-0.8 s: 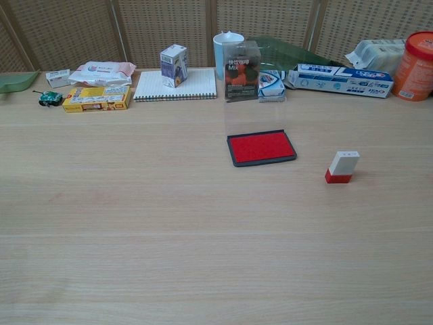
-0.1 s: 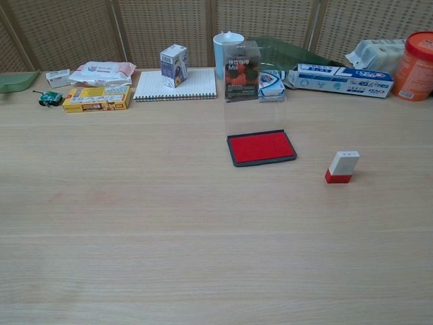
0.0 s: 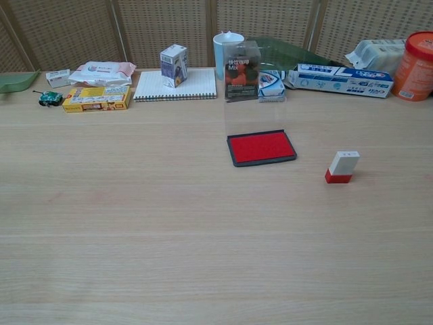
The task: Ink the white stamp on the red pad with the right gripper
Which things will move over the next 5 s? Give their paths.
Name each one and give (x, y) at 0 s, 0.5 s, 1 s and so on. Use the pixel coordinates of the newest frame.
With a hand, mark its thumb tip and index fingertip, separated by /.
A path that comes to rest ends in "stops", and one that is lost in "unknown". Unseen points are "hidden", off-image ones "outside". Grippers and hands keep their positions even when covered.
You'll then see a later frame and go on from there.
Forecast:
white stamp with red base: (342, 167) (342, 167) (342, 167) (342, 167) (342, 167) (342, 167) (342, 167) (343, 167) (340, 165) (313, 137) (266, 128)
right robot hand: outside (415, 95)/(398, 61) (371, 120)/(371, 109) (351, 141)/(354, 131) (347, 150)/(351, 140) (345, 158)/(350, 148) (342, 163)/(347, 155) (342, 162)/(348, 155) (337, 160)/(346, 153) (311, 131)/(321, 124) (261, 122)/(270, 115)

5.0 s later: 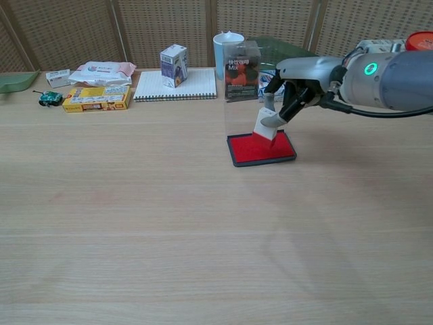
white stamp with red base: (266, 128) (261, 134) (258, 139) (258, 139) (274, 128) (309, 138) (328, 155) (331, 160) stops
right robot hand: (261, 122)/(270, 115) (256, 129)/(264, 122) (253, 135)/(261, 128) (253, 136)/(260, 129) (270, 122)/(278, 115) (306, 133)/(313, 125) (325, 151)/(333, 144) (328, 156)/(336, 148) (330, 160)/(337, 149) (324, 157)/(333, 147) (314, 146)/(327, 142)

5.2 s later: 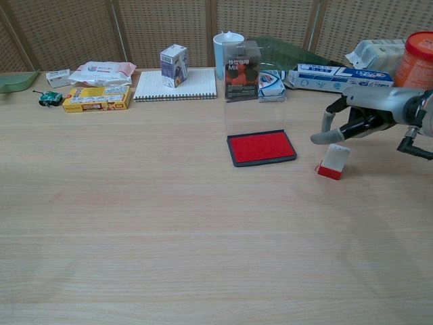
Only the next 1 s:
right robot hand: (311, 139)/(325, 135) (339, 90)/(363, 101) (421, 105)/(432, 102)

